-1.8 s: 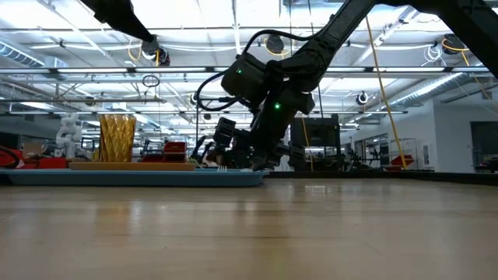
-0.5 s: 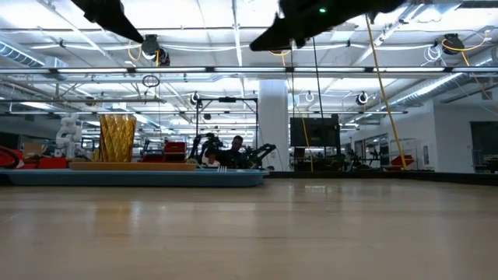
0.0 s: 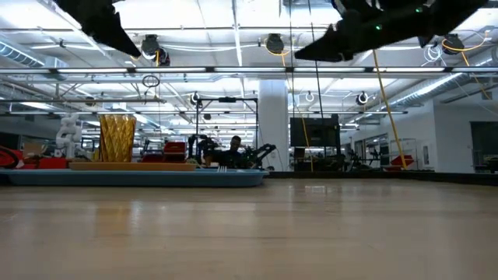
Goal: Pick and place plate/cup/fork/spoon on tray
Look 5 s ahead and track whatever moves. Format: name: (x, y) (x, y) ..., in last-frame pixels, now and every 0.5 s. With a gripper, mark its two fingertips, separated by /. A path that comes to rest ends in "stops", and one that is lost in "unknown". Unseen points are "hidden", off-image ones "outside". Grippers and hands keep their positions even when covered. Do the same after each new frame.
robot's left gripper: (141, 56)/(141, 56) (153, 61)/(153, 61) (162, 58)/(162, 57) (164, 59)/(164, 58) (162, 66)/(162, 65) (166, 57)/(165, 56) (166, 55)/(166, 54) (168, 49)/(168, 48) (169, 47)/(168, 46) (170, 41)/(170, 40) (165, 50)/(165, 49)
robot's right gripper: (293, 53)/(293, 53) (325, 66)/(325, 66) (355, 73)/(355, 73) (372, 75)/(372, 75) (375, 85)/(375, 85) (382, 82)/(382, 82) (386, 80)/(386, 80) (393, 67)/(393, 67) (389, 75)/(389, 75) (394, 74)/(394, 74) (394, 71)/(394, 71)

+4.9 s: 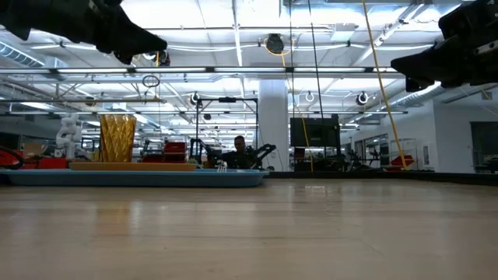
robot's left gripper: (167, 44)/(166, 44) (154, 84)/(154, 84) (133, 114)/(133, 114) (126, 90)/(125, 90) (117, 65)/(116, 64) (116, 63)/(116, 62) (114, 62)/(113, 62) (115, 58)/(114, 57) stops

